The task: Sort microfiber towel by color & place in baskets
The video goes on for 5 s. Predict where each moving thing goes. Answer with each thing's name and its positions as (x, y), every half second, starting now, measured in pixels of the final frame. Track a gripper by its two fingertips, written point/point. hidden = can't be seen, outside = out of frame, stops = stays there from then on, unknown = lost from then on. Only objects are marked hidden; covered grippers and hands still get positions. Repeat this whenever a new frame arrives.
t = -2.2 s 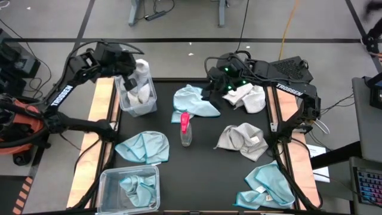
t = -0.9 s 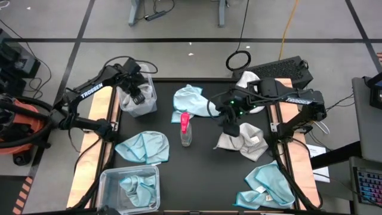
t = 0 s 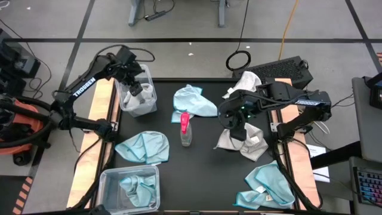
blue microfiber towel: (144, 148) (144, 148) (144, 148) (144, 148) (144, 148) (144, 148) (144, 148) (144, 148) (146, 148) (151, 145) (159, 128)
robot's left gripper: (134, 81)/(139, 88) (140, 93)/(141, 95) (139, 93)/(141, 95) (140, 88)/(142, 94) (138, 111)/(137, 119) (140, 129)/(138, 137) (143, 134)/(142, 145) (149, 138)/(147, 149) (153, 139)/(152, 149) (157, 138)/(157, 139) (154, 125)/(154, 126)
robot's right gripper: (224, 128)/(225, 118) (225, 129)/(226, 120) (226, 135)/(227, 125) (227, 135)/(227, 125) (231, 134)/(230, 123) (235, 130)/(235, 119) (239, 129)/(239, 118) (240, 131)/(240, 120) (241, 135)/(241, 125) (242, 135)/(241, 124) (245, 131)/(244, 120)

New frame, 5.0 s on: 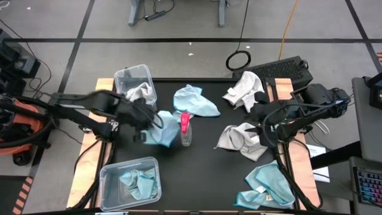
blue microfiber towel: (159, 128) (146, 154) (137, 173) (134, 183) (133, 187) (134, 189) stops
robot's left gripper: (154, 125)/(154, 126) (136, 151)/(136, 152) (129, 170)/(129, 171) (131, 181)/(130, 184) (130, 184)/(131, 193) (137, 167)/(139, 182) (147, 135)/(151, 149) (158, 123)/(161, 137) (170, 120)/(171, 134) (177, 111)/(177, 125) (176, 108)/(176, 121)
robot's right gripper: (245, 131)/(244, 120) (250, 126)/(249, 115) (253, 125)/(252, 113) (253, 125)/(252, 114) (253, 125)/(252, 114) (252, 126)/(250, 114) (241, 134)/(239, 124) (240, 138)/(239, 128) (245, 141)/(246, 133) (240, 141)/(242, 134) (237, 143)/(240, 137)

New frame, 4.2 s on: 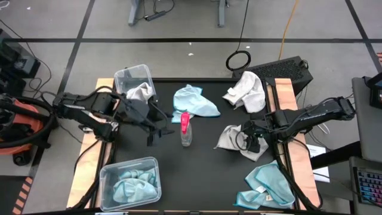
light grey microfiber towel: (243, 140) (238, 140) (234, 139) (226, 133) (209, 104) (194, 80) (190, 74) (186, 68) (182, 65) (164, 61) (142, 67)
robot's left gripper: (173, 117)/(174, 131) (177, 110)/(177, 123) (171, 102)/(172, 116) (163, 81)/(164, 94) (165, 77)/(164, 89) (177, 73)/(176, 85) (184, 63)/(185, 75) (186, 65)/(186, 72) (185, 65)/(185, 66) (160, 57)/(160, 58) (135, 61)/(136, 62)
robot's right gripper: (244, 141)/(245, 133) (240, 139)/(244, 132) (237, 141)/(239, 138) (227, 128)/(227, 128) (219, 91)/(219, 90) (199, 75)/(199, 75) (186, 67)/(186, 67) (183, 66)/(184, 65) (185, 69)/(186, 65) (189, 75)/(193, 64) (194, 79)/(197, 69)

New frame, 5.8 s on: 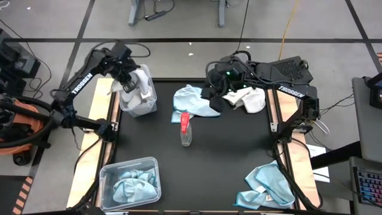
robot's left gripper: (128, 80)/(129, 81) (130, 88)/(131, 89) (130, 86)/(133, 90) (128, 81)/(132, 86) (132, 75)/(136, 79) (139, 72)/(142, 77) (148, 76)/(149, 82) (157, 82)/(157, 89) (159, 91)/(158, 98) (159, 91)/(158, 98) (162, 91)/(161, 98)
robot's right gripper: (201, 97)/(203, 87) (202, 102)/(203, 92) (204, 102)/(205, 92) (212, 98)/(214, 88) (225, 94)/(227, 84) (233, 91)/(235, 81) (240, 97)/(241, 87) (237, 102)/(239, 93) (220, 110)/(223, 102) (228, 123)/(231, 116) (241, 158)/(243, 150)

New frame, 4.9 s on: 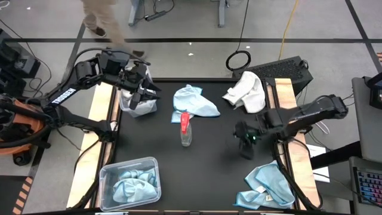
blue microfiber towel with white tags: (267, 189) (267, 189) (266, 189) (261, 188) (254, 186) (236, 168) (219, 153) (208, 151) (185, 147) (170, 146) (170, 151)
robot's left gripper: (161, 91)/(160, 98) (162, 91)/(162, 98) (162, 91)/(162, 98) (162, 91)/(162, 98) (162, 91)/(162, 98) (162, 92)/(161, 99) (162, 104)/(159, 112) (166, 114)/(162, 122) (165, 122)/(160, 131) (165, 133)/(156, 149) (174, 141)/(166, 157)
robot's right gripper: (238, 151)/(239, 144) (259, 182)/(260, 173) (269, 198)/(271, 188) (265, 193)/(269, 183) (258, 186)/(258, 185) (243, 167)/(243, 167) (228, 151)/(228, 151) (218, 146)/(218, 146) (191, 145)/(191, 145) (170, 143)/(170, 143) (165, 144)/(165, 144)

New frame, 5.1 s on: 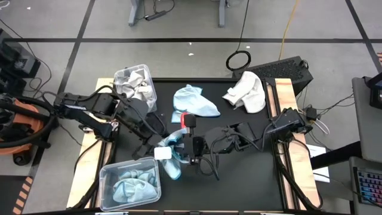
blue microfiber towel with white tags: (171, 152) (166, 154) (147, 158) (122, 177) (127, 179) (131, 181) stops
robot's left gripper: (174, 142)/(167, 156) (170, 150)/(170, 151) (142, 157)/(141, 158) (116, 175)/(115, 176) (120, 175)/(119, 176) (132, 184)/(131, 186) (134, 183)/(133, 186) (132, 182)/(131, 193) (128, 178)/(126, 190) (135, 162)/(134, 174) (141, 131)/(141, 143)
robot's right gripper: (165, 145)/(165, 145) (168, 149)/(168, 145) (175, 157)/(175, 144) (185, 155)/(184, 143) (202, 155)/(202, 144) (223, 146)/(223, 135) (224, 141)/(224, 131) (223, 139)/(224, 129) (222, 131)/(222, 121) (217, 118)/(218, 109) (209, 118)/(210, 110)

